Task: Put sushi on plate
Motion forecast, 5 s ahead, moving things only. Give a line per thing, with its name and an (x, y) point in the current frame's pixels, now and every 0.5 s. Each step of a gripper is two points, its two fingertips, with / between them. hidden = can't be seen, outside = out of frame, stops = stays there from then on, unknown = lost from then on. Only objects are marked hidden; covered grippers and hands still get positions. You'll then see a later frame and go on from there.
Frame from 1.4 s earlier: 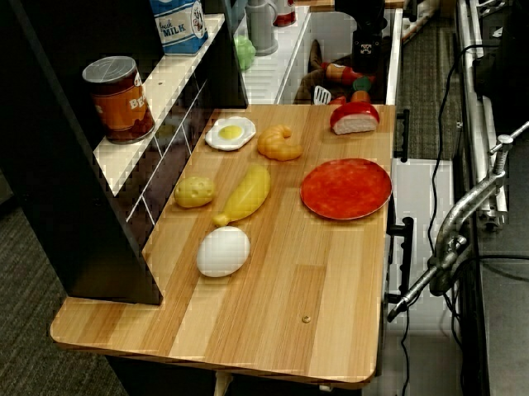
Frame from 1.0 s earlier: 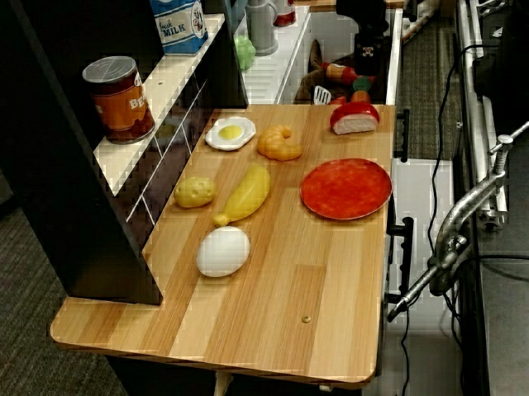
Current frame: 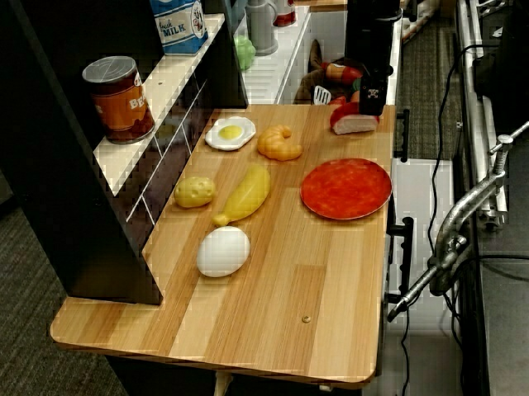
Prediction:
red and white toy sushi: (355, 118) (355, 118) (354, 118) (353, 117) (351, 117) (332, 107) (312, 97) (314, 111) (329, 142) (339, 161) (345, 173)
black robot gripper: (370, 114)/(368, 83) (380, 117)/(374, 88) (382, 122)/(375, 95) (374, 130)/(369, 103) (365, 138)/(363, 111) (347, 126)/(345, 102) (329, 114)/(326, 94) (331, 129)/(328, 109) (346, 161)/(343, 140) (356, 177)/(352, 157) (362, 184)/(358, 165)

